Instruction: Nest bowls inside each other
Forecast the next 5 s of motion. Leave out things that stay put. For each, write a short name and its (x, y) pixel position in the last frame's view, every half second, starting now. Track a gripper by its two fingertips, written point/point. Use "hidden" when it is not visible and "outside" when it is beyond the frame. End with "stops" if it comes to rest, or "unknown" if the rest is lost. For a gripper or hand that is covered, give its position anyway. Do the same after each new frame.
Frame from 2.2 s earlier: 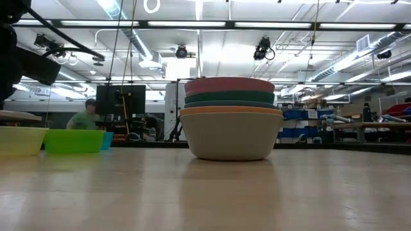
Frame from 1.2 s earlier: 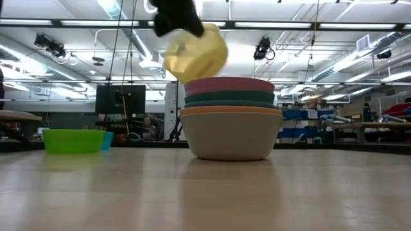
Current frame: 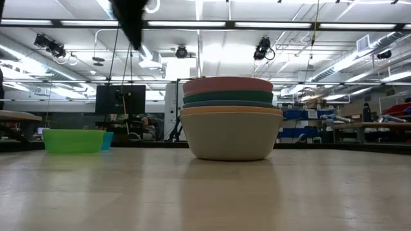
translucent lime green bowl: (74, 141) (74, 141) (74, 141) (74, 141) (75, 137) (116, 91) (190, 38) (218, 47) hidden hidden hidden
robot's left gripper: (138, 51)/(140, 49) (68, 86)/(68, 87) (61, 116)/(59, 122) (70, 121)/(67, 129) (64, 143)/(64, 144) (117, 91)/(117, 91) (195, 10)/(195, 10) (222, 36)/(222, 36) (233, 41)/(233, 40) (232, 49)/(235, 38) (145, 60)/(145, 64)

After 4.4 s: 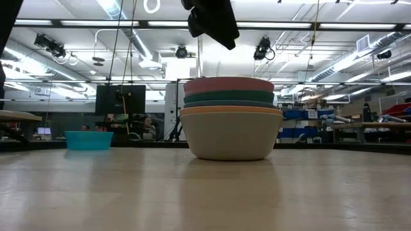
translucent turquoise bowl: (89, 141) (89, 141) (89, 141) (89, 141) (89, 141) (89, 141) (120, 121) (167, 65) (202, 48) (219, 65) (224, 72)
robot's left gripper: (232, 48)/(235, 39) (150, 57)/(149, 61) (109, 103)/(111, 107) (88, 127)/(94, 131) (94, 125)/(100, 129) (93, 143)/(98, 148) (115, 142)/(115, 142) (186, 51)/(186, 51) (209, 53)/(209, 53) (237, 51)/(237, 51) (233, 71)/(235, 67)

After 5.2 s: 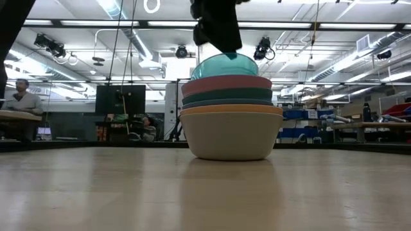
robot's left gripper: (234, 59)/(238, 50) (223, 51)/(228, 44) (223, 71)/(224, 70) (215, 58)/(215, 58) outside outside (95, 8)/(94, 7) (98, 26)/(97, 25) (103, 43)/(103, 42) (99, 53)/(98, 52) (121, 80)/(121, 79)
robot's right gripper: outside outside outside outside outside (329, 17)/(326, 24) (312, 61)/(312, 65) (307, 75)/(307, 79) (305, 81)/(306, 83) stops

